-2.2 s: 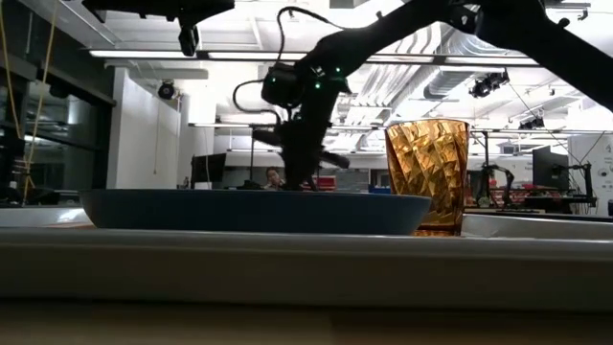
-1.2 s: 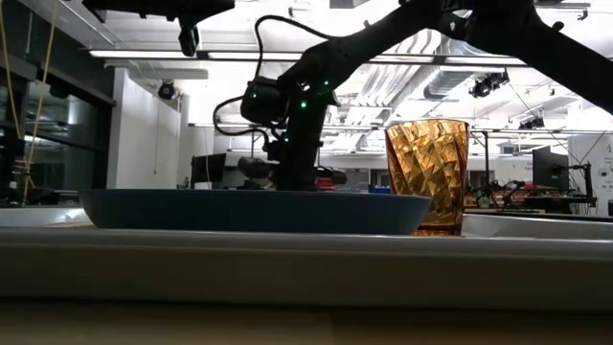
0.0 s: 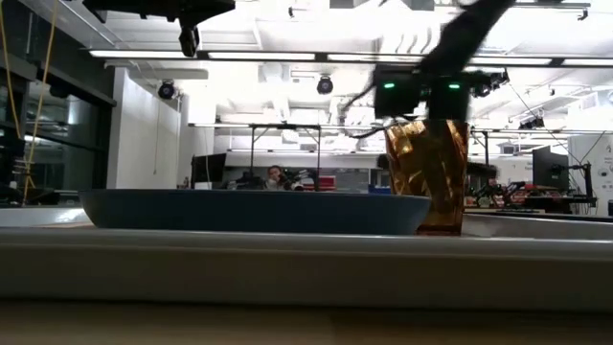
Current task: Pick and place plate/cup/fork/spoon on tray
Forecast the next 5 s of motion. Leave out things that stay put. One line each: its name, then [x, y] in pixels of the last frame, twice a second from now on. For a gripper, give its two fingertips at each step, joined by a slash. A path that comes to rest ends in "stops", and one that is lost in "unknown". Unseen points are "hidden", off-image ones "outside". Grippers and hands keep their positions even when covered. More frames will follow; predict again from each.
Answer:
metal spoon: hidden hidden hidden hidden hidden hidden hidden hidden hidden [261, 5] [247, 18]
robot's left gripper: [234, 6]/[234, 6] [235, 9]/[235, 9] [235, 9]/[235, 9] [235, 10]/[235, 10] [235, 13]/[235, 13] [235, 13]/[235, 13] [235, 13]/[235, 13] [235, 14]/[235, 11] [255, 24]/outside [260, 24]/outside [255, 17]/[255, 17]
robot's right gripper: [435, 231]/[435, 231] [410, 221]/[410, 221] [387, 173]/[387, 173] [458, 175]/[468, 178] [457, 202]/[481, 214] [448, 217]/[469, 229] [437, 191]/[438, 191] [362, 59]/[362, 59] outside outside outside

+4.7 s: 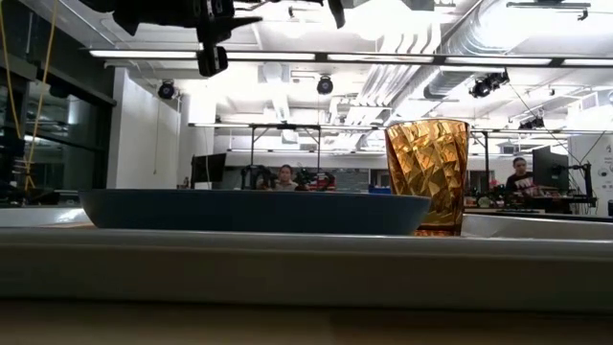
metal spoon: [261, 5] [241, 25] [169, 48] [101, 85] [63, 152] [58, 178] [52, 204] hidden hidden hidden hidden
blue plate: [255, 212] [255, 212] [255, 212] [255, 212] [255, 212] [255, 212] [255, 212] [247, 212] [234, 212] [220, 212] [214, 212]
amber faceted cup: [427, 176] [427, 176] [427, 176] [427, 176] [427, 176] [427, 176] [427, 176] [424, 176] [418, 176] [412, 176] [409, 176]
robot's left gripper: [259, 19]/[258, 4] [240, 32]/[240, 31] [137, 50]/[138, 50] [11, 33]/[11, 32] outside outside outside outside outside outside [143, 64]/[154, 39]
robot's right gripper: outside outside [333, 29]/[344, 43] [345, 42]/[356, 54] stops

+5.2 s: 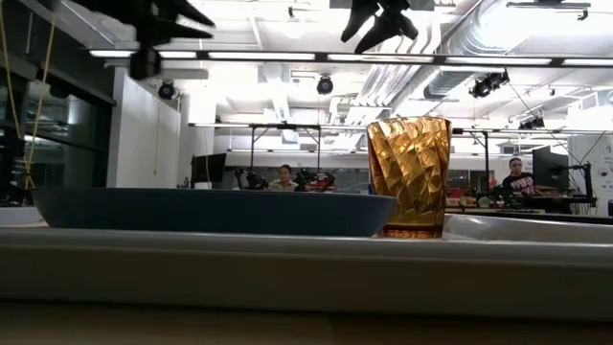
robot's left gripper: [208, 37]/[210, 29] [208, 20]/[208, 20] [213, 26]/[213, 26] [199, 45]/[199, 45] [171, 85]/[171, 85] [151, 72]/[151, 72] [159, 98]/[159, 98] stops
robot's right gripper: [344, 43]/[356, 54] [364, 55]/[375, 65] [441, 45]/[441, 46] [436, 18]/[436, 18] [435, 19]/[435, 19] [437, 14]/[437, 14] outside outside outside [495, 22]/[495, 22] [500, 27]/[500, 27]

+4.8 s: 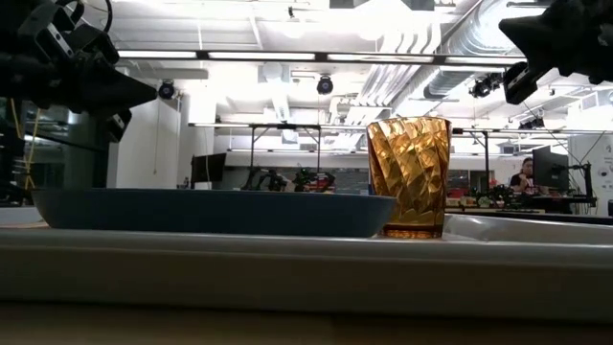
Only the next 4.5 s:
robot's right gripper: [499, 25]/[499, 25] [495, 42]/[495, 42] [484, 83]/[484, 83] stops

